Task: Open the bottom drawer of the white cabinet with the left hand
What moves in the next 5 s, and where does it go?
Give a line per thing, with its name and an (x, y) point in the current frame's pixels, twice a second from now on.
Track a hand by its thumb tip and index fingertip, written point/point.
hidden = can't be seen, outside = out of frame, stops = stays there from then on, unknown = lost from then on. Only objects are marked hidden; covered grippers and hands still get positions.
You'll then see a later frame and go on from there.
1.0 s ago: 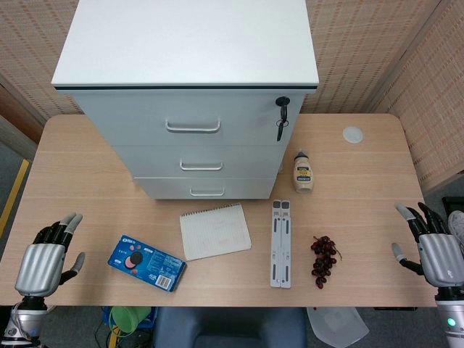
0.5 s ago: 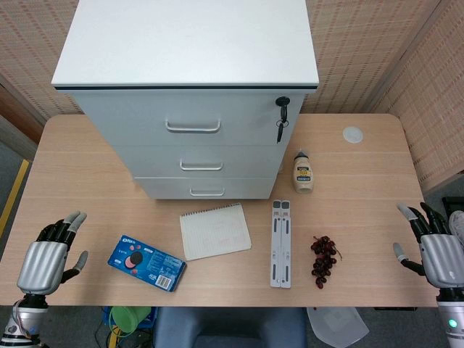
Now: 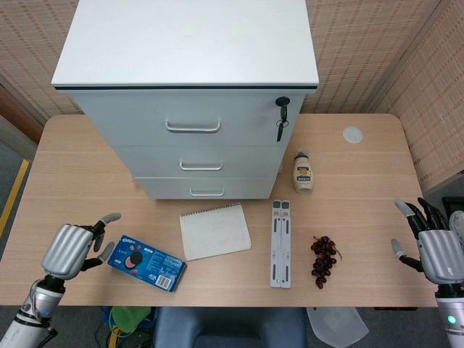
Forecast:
white cabinet drawer with handle: (206, 188) (206, 188) (206, 188) (206, 188) (206, 188) (206, 190) (205, 191) (205, 192) (205, 196) (205, 200) (205, 204)
left robot hand: (112, 244)/(120, 215) (155, 222)/(173, 204) (178, 215)/(194, 195) (189, 210)/(203, 192) (192, 207)/(204, 193) (193, 210)/(203, 196) (191, 213)/(202, 200) (190, 214)/(201, 202) (189, 221)/(200, 209) (187, 230)/(199, 218) (186, 240)/(199, 227)

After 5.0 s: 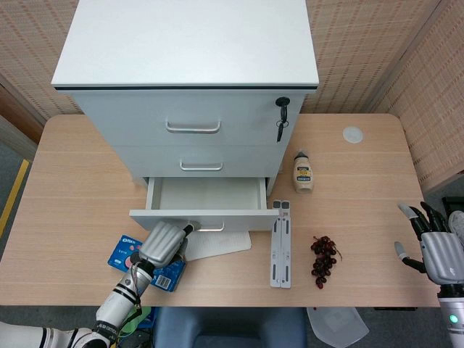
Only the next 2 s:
left robot hand: (186, 240)/(199, 227) (187, 248)/(199, 236) (187, 254)/(200, 242) (174, 249)/(185, 238) (128, 241)/(132, 232)

